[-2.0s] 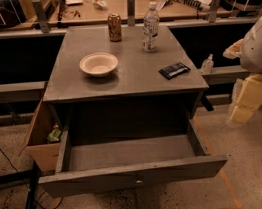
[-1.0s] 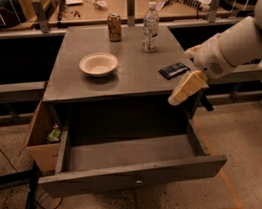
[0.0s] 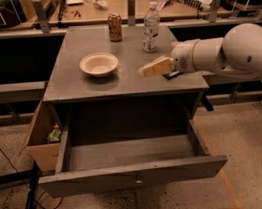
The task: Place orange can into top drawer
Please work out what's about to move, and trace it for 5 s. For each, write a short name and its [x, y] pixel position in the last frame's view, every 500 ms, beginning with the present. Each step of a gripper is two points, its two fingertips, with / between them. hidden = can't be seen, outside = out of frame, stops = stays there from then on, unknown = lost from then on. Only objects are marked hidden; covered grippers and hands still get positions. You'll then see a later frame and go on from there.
robot gripper with yellow fingers: [140, 72]/[172, 44] [138, 70]/[171, 43] [132, 66]/[167, 41] [124, 60]/[157, 37] [118, 53]/[149, 32] [111, 45]/[142, 28] [105, 42]/[135, 28] [103, 38]/[133, 25] [102, 35]/[134, 23] [101, 33]/[135, 21] [99, 33]/[133, 22]

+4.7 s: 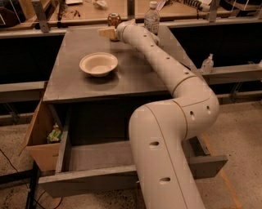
orange can: [115, 27] [115, 27] [115, 27] [114, 27] [111, 28] [108, 26] [108, 22] [114, 21] [120, 24] [125, 28] [128, 37]
robot gripper with yellow fingers: [99, 32]/[133, 20] [98, 33]/[133, 23] [99, 35]/[133, 25] [101, 33]/[129, 25] [103, 29]/[116, 25] [102, 28]/[115, 24] [102, 24]/[115, 20] [108, 22]/[119, 19] [115, 25]/[126, 22] [120, 29]/[130, 26] [122, 37]/[133, 35]

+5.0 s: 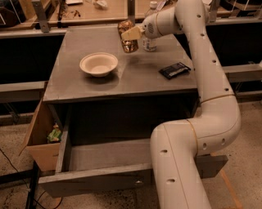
orange can: [128, 37] [129, 46] [129, 47] [132, 26] [136, 13] [135, 20] [134, 31] [136, 40] [138, 49] [139, 48] [139, 52]
robot gripper with yellow fingers: [122, 37]/[133, 35] [123, 49]/[134, 45] [123, 52]/[134, 47] [126, 33]/[138, 30] [129, 19]/[142, 18] [128, 25]/[142, 27] [128, 34]/[143, 38] [129, 42]/[145, 46] [131, 50]/[148, 54] [131, 50]/[149, 54] [130, 54]/[149, 59]

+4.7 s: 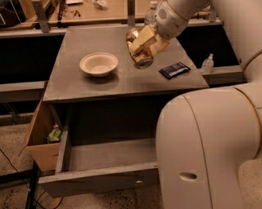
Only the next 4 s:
orange can: [140, 48] [139, 55] [136, 74] [134, 100] [135, 125] [138, 132] [140, 135] [143, 138] [147, 145]
robot gripper with yellow fingers: [131, 50]/[149, 54] [130, 55]/[149, 62] [128, 74]/[147, 82] [125, 100]/[144, 108] [126, 124]/[145, 133] [128, 131]/[146, 138] [131, 135]/[148, 141] [133, 137]/[153, 142] [133, 137]/[161, 144]

